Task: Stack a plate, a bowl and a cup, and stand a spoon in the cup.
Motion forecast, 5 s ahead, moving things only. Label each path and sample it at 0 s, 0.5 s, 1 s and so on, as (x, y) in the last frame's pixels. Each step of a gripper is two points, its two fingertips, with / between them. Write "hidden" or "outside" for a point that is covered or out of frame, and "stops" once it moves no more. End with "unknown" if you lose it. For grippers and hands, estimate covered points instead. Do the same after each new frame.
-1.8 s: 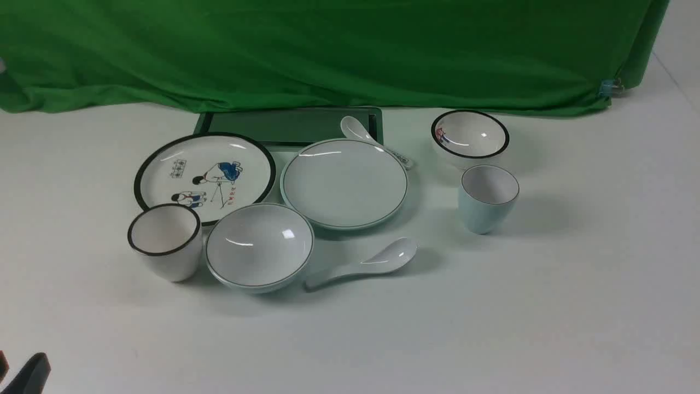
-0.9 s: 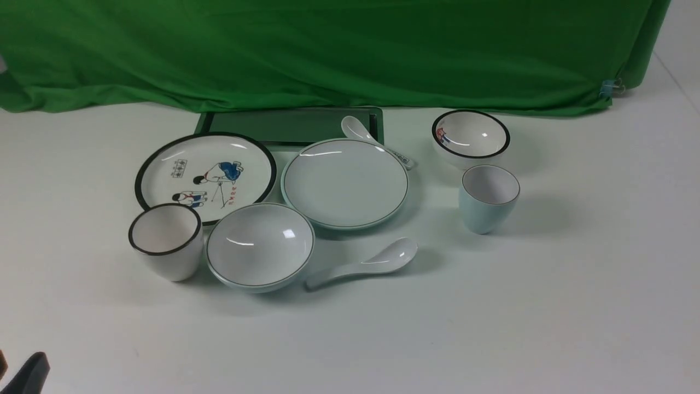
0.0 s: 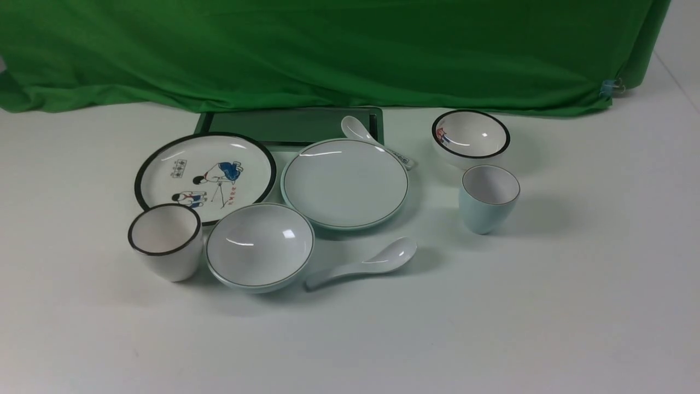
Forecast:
pale blue bowl: (259, 247) (259, 247) (259, 247) (259, 247) (259, 247) (308, 205) (347, 162) (352, 156) (352, 159) stops
pale blue cup: (488, 198) (488, 198) (488, 198) (488, 198) (488, 198) (488, 198) (488, 198) (488, 198) (476, 183) (447, 145) (398, 140)
robot's left gripper: outside outside (78, 140)/(85, 139) (225, 230)/(250, 235) (227, 206)/(270, 224) (256, 221)/(259, 222) (313, 131)/(315, 131) (314, 147)/(323, 149) (283, 73)/(322, 84) (209, 129)/(227, 134) (213, 254)/(227, 258)
robot's right gripper: outside outside (612, 293)/(613, 292) (554, 286)/(555, 285) (553, 287)/(556, 286) (550, 288)/(552, 286) (546, 281)/(549, 279) (517, 238)/(539, 227) (490, 178)/(518, 170) (486, 155)/(492, 152) (382, 105)/(387, 103)

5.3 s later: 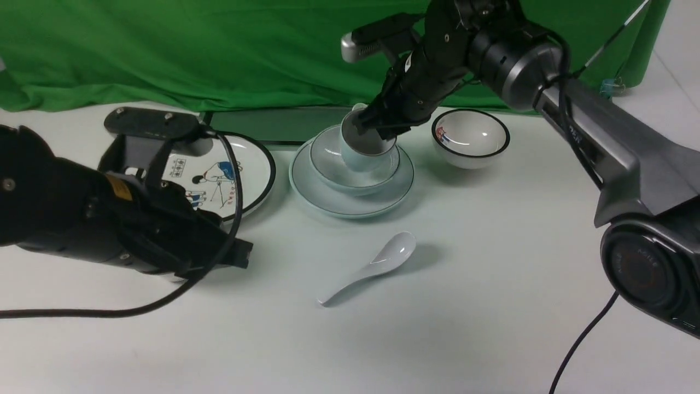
pale blue cup: (366, 141) (366, 153) (361, 154) (355, 154) stops
pale blue soup spoon: (371, 268) (371, 268) (371, 268) (371, 268) (369, 269) (338, 217) (306, 123) (332, 109) (342, 121) stops
robot's left gripper: (219, 251)/(234, 254) (222, 248)/(237, 252) (219, 259)/(235, 264) (180, 219)/(198, 227) (178, 214)/(197, 222) (177, 213)/(197, 222) (178, 203)/(198, 212) (178, 202)/(199, 211) (141, 170)/(145, 172) (28, 248)/(29, 248) (29, 268)/(30, 268)
robot's right gripper: (382, 131)/(388, 128) (381, 144)/(387, 141) (371, 145)/(391, 134) (384, 224)/(397, 192) (358, 289)/(360, 253) (330, 261)/(332, 256) (296, 95)/(301, 91) (323, 100)/(331, 97) (320, 89)/(327, 84) (615, 90)/(617, 89) (614, 313)/(615, 312)

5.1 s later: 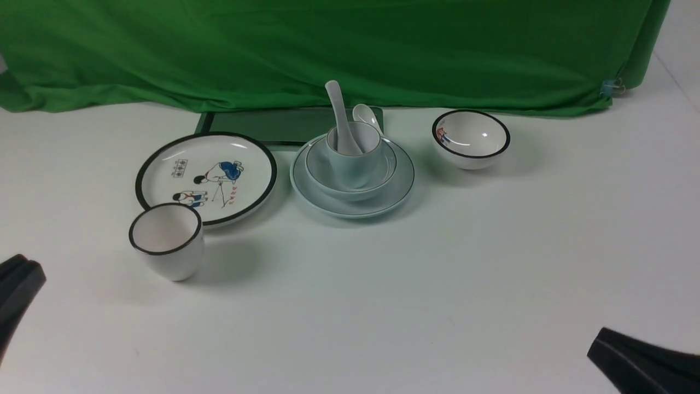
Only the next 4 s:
robot's left gripper: (28, 267)/(29, 268) (27, 267)/(28, 267) (27, 266)/(28, 267) (30, 266)/(30, 267) (29, 277)/(30, 278) (44, 365)/(46, 365) stops
robot's right gripper: (602, 340)/(604, 338) outside outside outside outside outside outside outside outside

